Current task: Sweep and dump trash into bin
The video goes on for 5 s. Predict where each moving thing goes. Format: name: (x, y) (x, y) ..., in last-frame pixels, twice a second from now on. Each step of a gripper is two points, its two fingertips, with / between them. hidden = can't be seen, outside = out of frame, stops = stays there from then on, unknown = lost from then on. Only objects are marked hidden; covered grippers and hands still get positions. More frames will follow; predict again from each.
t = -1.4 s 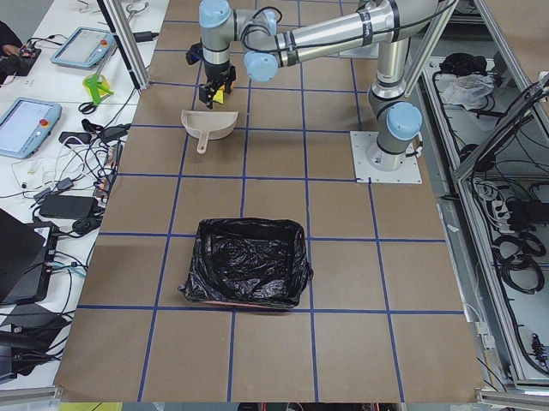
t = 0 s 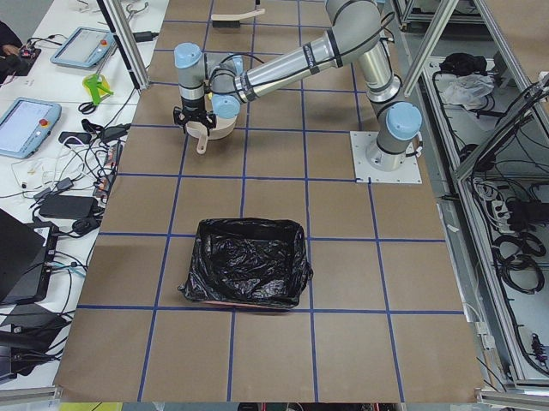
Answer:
beige hand brush with black bristles: (232, 19) (232, 19) (232, 19) (232, 18) (231, 19) (228, 24) (226, 30) (227, 42) (230, 57) (231, 66) (231, 75)
robot's left gripper: (187, 133)/(208, 135) (190, 143)/(210, 143) (196, 147)/(213, 146) (199, 147)/(207, 146) stops
robot's right gripper: (257, 6)/outside (254, 16)/(253, 7) (254, 21)/(253, 12) (254, 21)/(253, 15) (252, 19)/(252, 16) (249, 16)/(249, 13) (246, 28)/(246, 25) (247, 45)/(248, 42) (251, 59)/(252, 56) (254, 65)/(255, 63) (252, 75)/(254, 72)

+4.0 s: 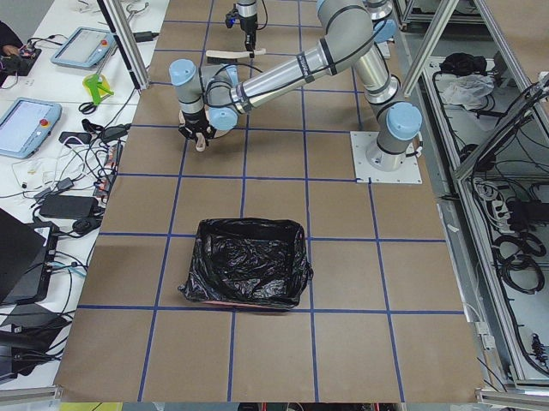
beige dustpan: (207, 125) (207, 125) (207, 125) (207, 125) (207, 125) (207, 125) (206, 125) (204, 125) (201, 126) (196, 134) (190, 155)
beige hand brush with black bristles: (230, 57) (231, 66) (231, 75) hidden hidden hidden (232, 105) (230, 81) (228, 57) (229, 34) (232, 13)
yellow sponge piece: hidden hidden hidden hidden hidden hidden hidden hidden hidden (203, 132) (202, 152)
orange-brown potato: hidden hidden hidden hidden hidden hidden hidden hidden hidden (207, 126) (208, 149)
robot's left gripper: (199, 145)/(207, 145) (198, 145)/(207, 145) (198, 145)/(207, 145) (198, 145)/(207, 145) (198, 145)/(207, 145) (199, 145)/(207, 145) (199, 146)/(207, 145) (199, 146)/(207, 145) (198, 146)/(206, 145) (193, 167)/(202, 165) (193, 195)/(204, 192)
robot's right gripper: (251, 59)/(252, 56) (254, 65)/(255, 63) (252, 75)/(254, 72) (252, 88)/(254, 86) (250, 102)/(252, 99) (251, 110)/(253, 108) (250, 114)/(252, 112) (248, 94)/(251, 91) (249, 61)/(251, 59) (250, 29)/(251, 26) (253, 14)/(253, 12)

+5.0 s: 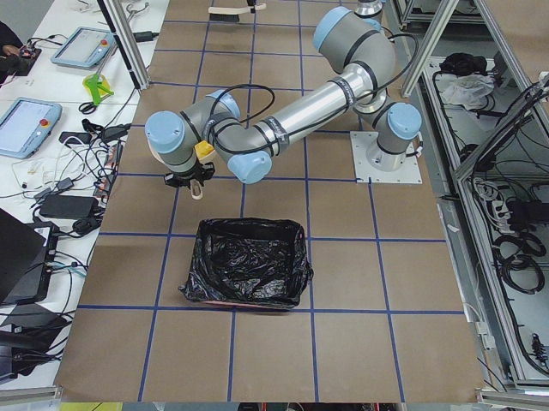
beige dustpan: (189, 152) (212, 200) (235, 247) (241, 261) (248, 275) (243, 274) (236, 270) (235, 269) (241, 261) stops
yellow sponge piece: (202, 152) hidden hidden hidden (234, 269) (229, 264) (223, 257) (222, 255) (230, 245) stops
orange-brown potato: (206, 146) (232, 194) (257, 240) (259, 244) (261, 249) (270, 251) (280, 253) stops
pale yellow croissant: hidden hidden hidden hidden (231, 256) (226, 252) (221, 248) (220, 247) (233, 242) (237, 242) (238, 243)
robot's left gripper: (192, 191)/(203, 188) (214, 250)/(226, 248) (225, 301)/(239, 301) (224, 324)/(237, 327) (210, 312)/(222, 315) (207, 305)/(219, 308) (189, 292)/(202, 294) (192, 282)/(204, 284) (203, 272)/(216, 274) (200, 268)/(213, 270) (209, 262)/(222, 264)
robot's right gripper: (252, 14)/(253, 12) (252, 15)/(253, 12) (252, 18)/(252, 15) (252, 20)/(252, 17) (251, 19)/(252, 15) (252, 2)/outside outside outside outside outside outside

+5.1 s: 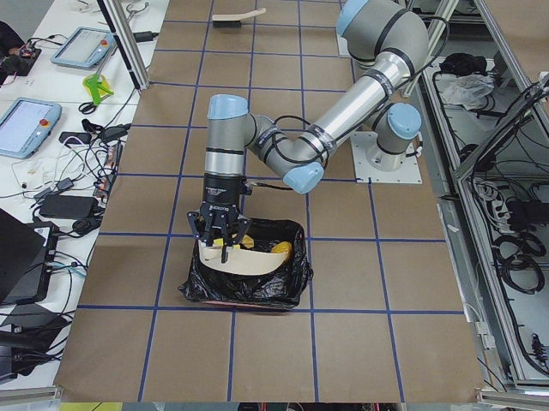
beige dustpan: (240, 260) (239, 258) (239, 256) (240, 255) (237, 234) (233, 211) (217, 170) (203, 133) (207, 130) (210, 127) (212, 126)
yellow sponge piece: (226, 244) hidden hidden (241, 277) stops
robot's left gripper: (210, 261)/(224, 263) (211, 258)/(225, 261) (220, 252)/(234, 254) (217, 250)/(231, 253) (206, 242)/(219, 245) (190, 206)/(202, 209) (186, 177)/(197, 179) (193, 156)/(202, 156) (199, 151)/(207, 151) (202, 149)/(210, 149) (195, 148)/(212, 147)

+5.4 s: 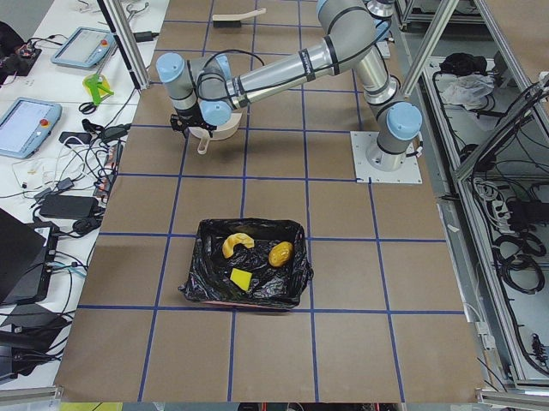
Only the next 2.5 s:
robot's left gripper: (188, 138)/(211, 138) (192, 105)/(217, 101) (210, 73)/(236, 63) (234, 56)/(252, 41) (254, 61)/(264, 46) (251, 63)/(259, 47)

